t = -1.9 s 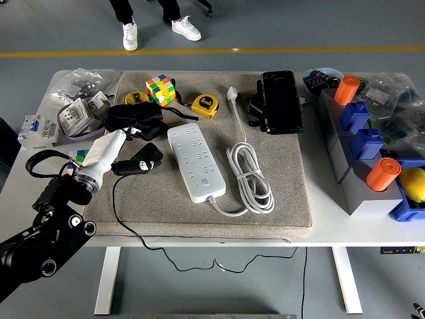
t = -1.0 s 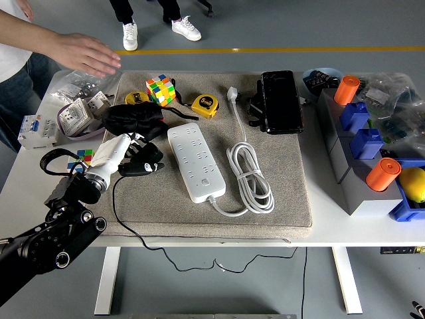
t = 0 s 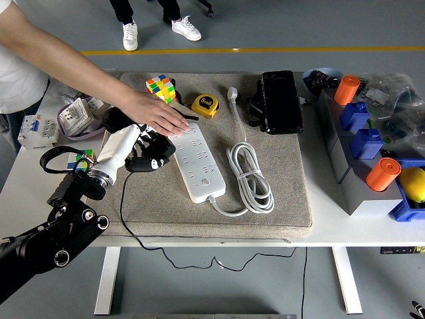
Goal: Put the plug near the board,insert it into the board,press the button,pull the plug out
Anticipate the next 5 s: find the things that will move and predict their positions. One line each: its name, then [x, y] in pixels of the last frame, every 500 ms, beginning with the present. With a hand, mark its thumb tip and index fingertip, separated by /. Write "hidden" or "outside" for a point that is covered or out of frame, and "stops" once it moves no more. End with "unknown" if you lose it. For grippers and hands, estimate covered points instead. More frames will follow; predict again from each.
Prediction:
black power adapter plug: [159, 150] [180, 152] [177, 155] [173, 158] stops
left robot hand: [168, 160]/[159, 136] [187, 165]/[183, 138] [184, 167]/[181, 142] [181, 169]/[177, 145] [179, 171]/[176, 146] [178, 172]/[176, 147] [182, 169]/[177, 141] [185, 162]/[177, 130] [183, 177]/[173, 146] [181, 180]/[171, 150] [182, 181]/[172, 151]

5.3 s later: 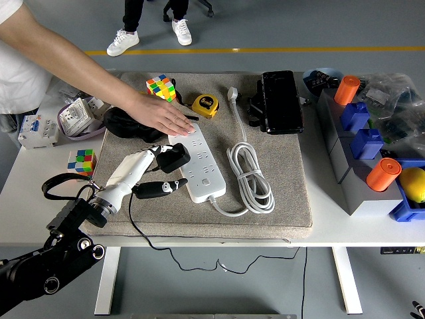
left robot hand: [187, 180]/[176, 148] [199, 179]/[190, 147] [200, 176]/[192, 146] [201, 168]/[192, 139] [214, 170]/[208, 144] [215, 196]/[219, 168] [203, 209]/[213, 178] [198, 211]/[208, 181] [200, 203]/[209, 173] [192, 167]/[194, 145] [151, 124]/[145, 116]

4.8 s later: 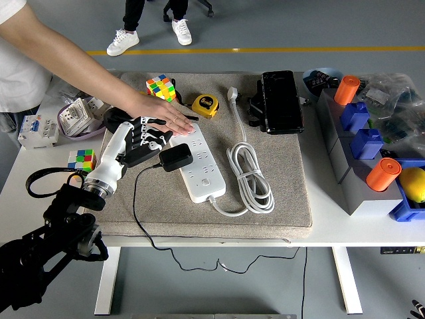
left robot hand: [172, 132]/[166, 122] [133, 120]/[127, 115] [133, 124]/[129, 118] [163, 130]/[158, 120] [194, 168]/[195, 144] [197, 203]/[207, 171] [198, 210]/[209, 181] [197, 211]/[209, 184] [198, 199]/[207, 174] [202, 168]/[207, 148] [196, 153]/[192, 131]

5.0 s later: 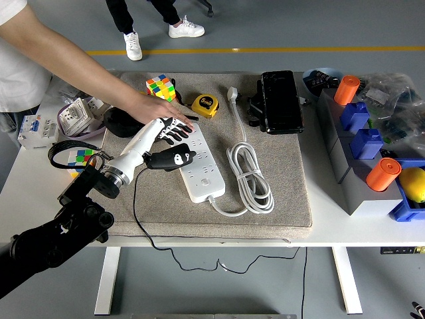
black power adapter plug: [175, 158] [175, 158] [175, 158] [175, 158] [175, 155] [175, 148] [153, 137] [143, 137] [139, 146] [136, 155] [134, 159]
left robot hand: [196, 153]/[192, 131] [196, 167]/[188, 132] [193, 168]/[185, 138] [191, 166]/[182, 142] [190, 161]/[181, 140] [189, 155]/[181, 134] [170, 143]/[158, 121] [160, 143]/[147, 121] [154, 152]/[142, 131] [151, 159]/[140, 139] [148, 165]/[139, 143]
human hand: [173, 111]/[193, 125] [173, 111]/[193, 125] [173, 111]/[193, 125] [173, 111]/[193, 125] [173, 111]/[193, 125] [173, 111]/[193, 125] [173, 111]/[193, 125] [173, 110]/[192, 124] [59, 56]/[72, 67] [46, 21]/[54, 22] outside

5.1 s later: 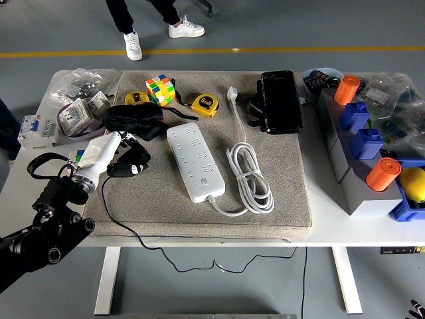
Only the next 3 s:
left robot hand: [147, 166]/[139, 144] [147, 150]/[127, 120] [119, 130]/[107, 110] [80, 117]/[70, 113] [78, 117]/[69, 115] [74, 116]/[66, 115] [72, 116]/[65, 115]

